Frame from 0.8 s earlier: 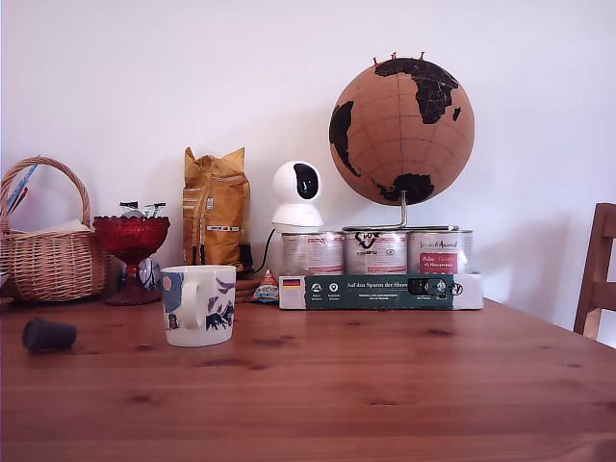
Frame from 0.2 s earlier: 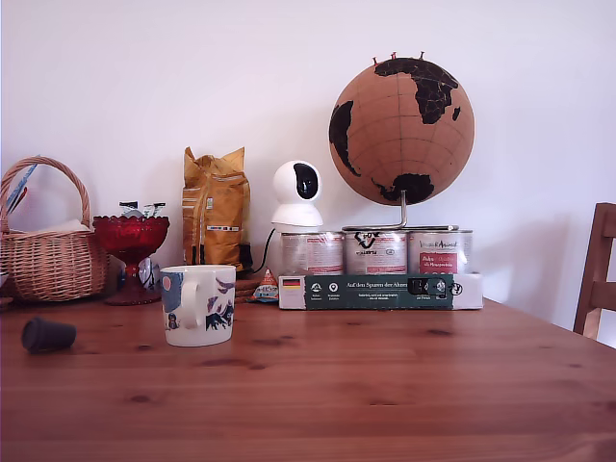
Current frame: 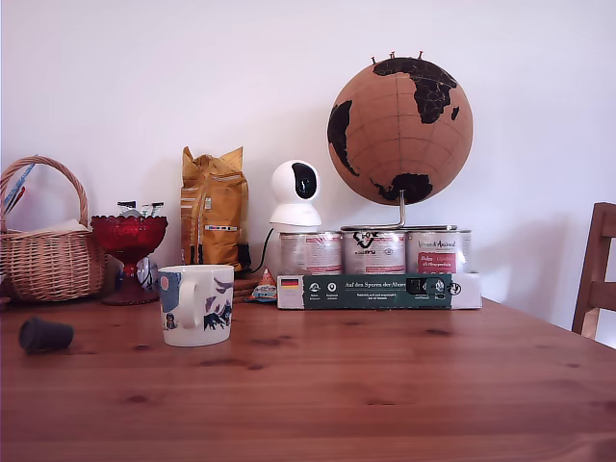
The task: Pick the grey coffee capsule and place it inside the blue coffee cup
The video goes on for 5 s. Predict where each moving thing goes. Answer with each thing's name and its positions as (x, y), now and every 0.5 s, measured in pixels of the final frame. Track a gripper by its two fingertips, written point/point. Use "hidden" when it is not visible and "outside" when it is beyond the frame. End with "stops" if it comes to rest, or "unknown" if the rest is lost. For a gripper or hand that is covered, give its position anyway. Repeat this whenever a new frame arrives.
grey coffee capsule: (48, 335) (48, 335) (48, 335) (48, 335) (48, 335) (48, 335) (76, 312) (126, 256) (182, 223) hidden hidden
gripper: outside outside (27, 94)/(36, 94) (33, 200)/(62, 203) (32, 307)/(64, 310) (28, 346)/(60, 348) (43, 345)/(60, 345) (124, 262)/(140, 254) (196, 233)/(211, 225) (170, 247)/(190, 240) (174, 232)/(181, 229)

